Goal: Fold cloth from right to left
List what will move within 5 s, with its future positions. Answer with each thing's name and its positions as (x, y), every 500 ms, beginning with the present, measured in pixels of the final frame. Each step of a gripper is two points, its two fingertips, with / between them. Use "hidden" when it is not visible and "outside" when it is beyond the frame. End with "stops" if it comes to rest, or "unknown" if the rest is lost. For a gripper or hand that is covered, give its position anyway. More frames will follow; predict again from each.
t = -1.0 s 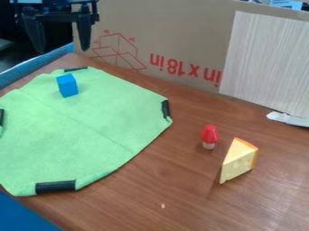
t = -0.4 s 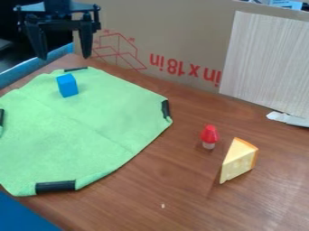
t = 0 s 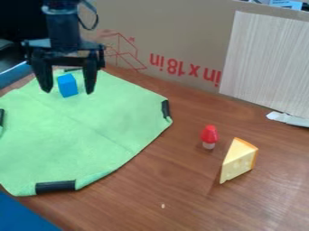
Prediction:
green cloth: (74, 129) (74, 129) (74, 129) (74, 129) (74, 129) (74, 129) (74, 128) (74, 126) (75, 117) (72, 109) (69, 101)
black robot gripper: (47, 92)/(90, 93) (44, 105)/(81, 110) (49, 128)/(73, 141) (53, 155)/(68, 177) (54, 175)/(65, 202) (52, 181)/(60, 204) (52, 185)/(58, 198) (52, 180)/(55, 185) (49, 135)/(51, 138) (38, 101)/(39, 104) (36, 79)/(37, 82)

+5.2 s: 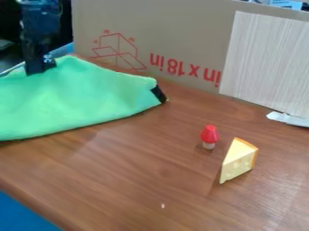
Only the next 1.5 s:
green cloth: (68, 97) (66, 93) (64, 90) (63, 86)
black robot gripper: (35, 71)/(36, 74) (35, 64)/(37, 67) (36, 57)/(37, 60) (36, 50)/(38, 53)

